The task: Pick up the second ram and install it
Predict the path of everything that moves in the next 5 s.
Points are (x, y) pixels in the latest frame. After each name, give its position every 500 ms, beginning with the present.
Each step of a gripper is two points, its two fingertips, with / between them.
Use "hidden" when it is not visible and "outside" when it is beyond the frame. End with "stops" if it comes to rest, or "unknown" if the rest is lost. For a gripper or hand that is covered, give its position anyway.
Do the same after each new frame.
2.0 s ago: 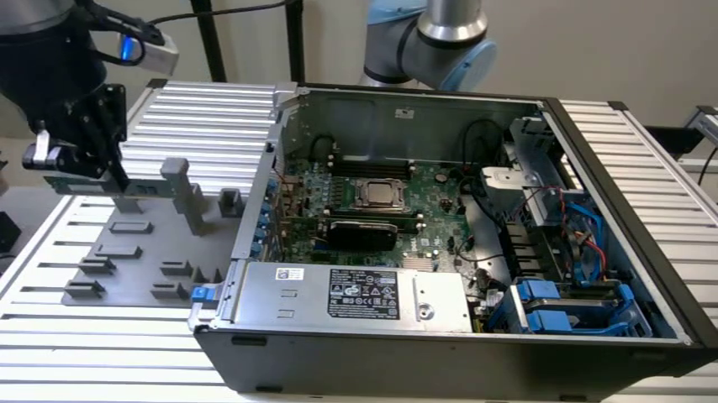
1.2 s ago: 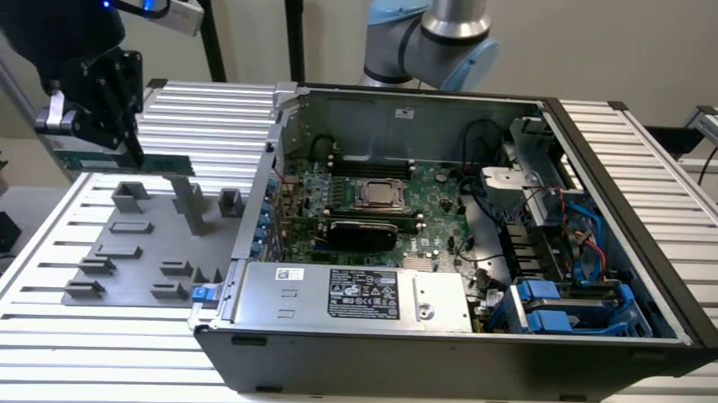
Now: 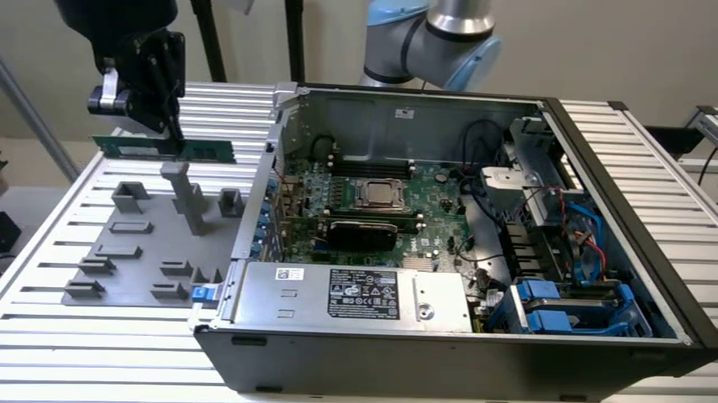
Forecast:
green RAM stick: (165, 149) (180, 147) (195, 145) (210, 143) (226, 141) (243, 138) (260, 136) (278, 134) (296, 133) (314, 134) (328, 135)
gripper: (174, 148)/(173, 150) (189, 147)/(188, 149) (202, 145)/(201, 147) (218, 142)/(217, 144) (234, 139)/(233, 141) (251, 136)/(250, 138) (267, 133)/(267, 135) (285, 132)/(284, 134) (303, 131)/(302, 133) (320, 131)/(320, 133) (336, 134)/(336, 136)

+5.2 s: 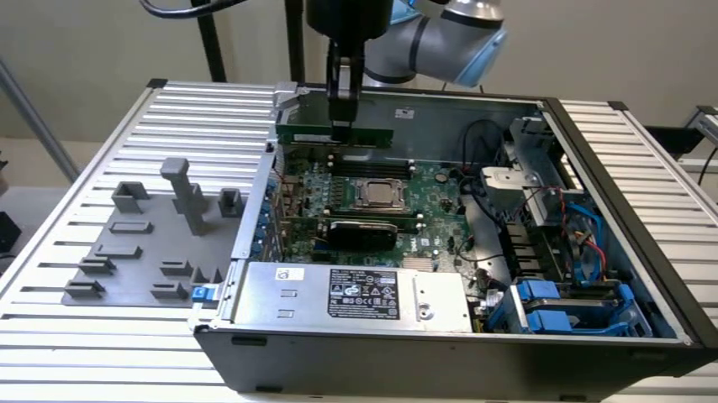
green RAM stick: (334, 135) (346, 138) (355, 139) (364, 140) (371, 140) (374, 141) (374, 142) (375, 143) stops
gripper: (341, 135)/(341, 137) (352, 138)/(352, 139) (362, 139)/(362, 141) (371, 139)/(371, 141) (378, 138)/(378, 140) (380, 139)/(380, 141) stops

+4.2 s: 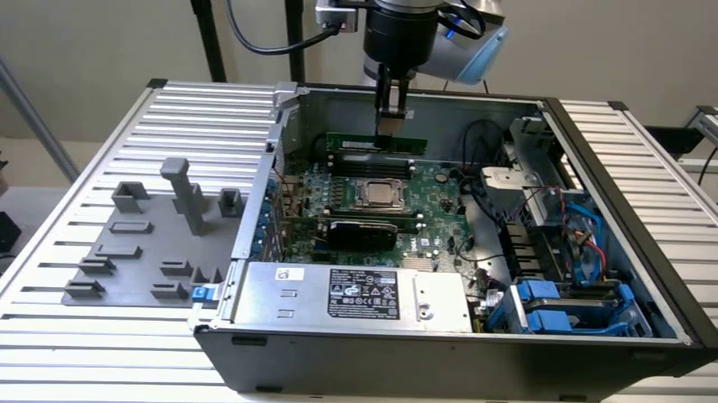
green RAM stick: (376, 144) (376, 147) (376, 149) (376, 152) (376, 154) (375, 159) (375, 165) (375, 170) (375, 176) (374, 181) (374, 186)
gripper: (381, 143)/(381, 145) (381, 143)/(381, 145) (381, 144)/(381, 145) (381, 149)/(381, 150) (380, 154)/(380, 156) (380, 159)/(380, 161) (379, 164)/(379, 166) (379, 171)/(379, 172) (379, 177)/(379, 179) (378, 182)/(378, 183) (378, 186)/(378, 188)

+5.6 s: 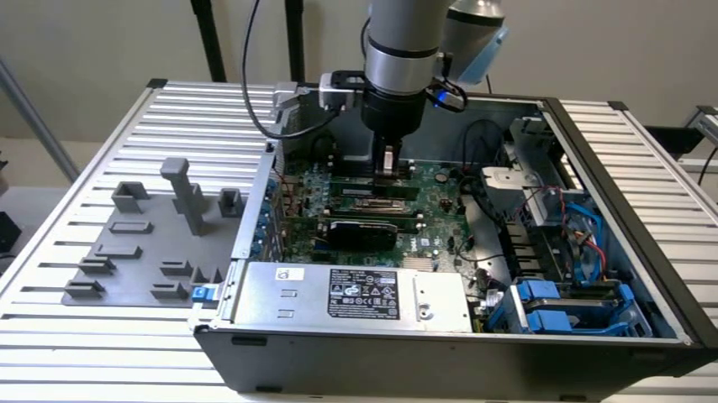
green RAM stick: (374, 191) (374, 196) (374, 201) (374, 205) stops
gripper: (378, 192)/(378, 193) (378, 196)/(378, 198) (378, 200)/(378, 202) (378, 204)/(378, 205) stops

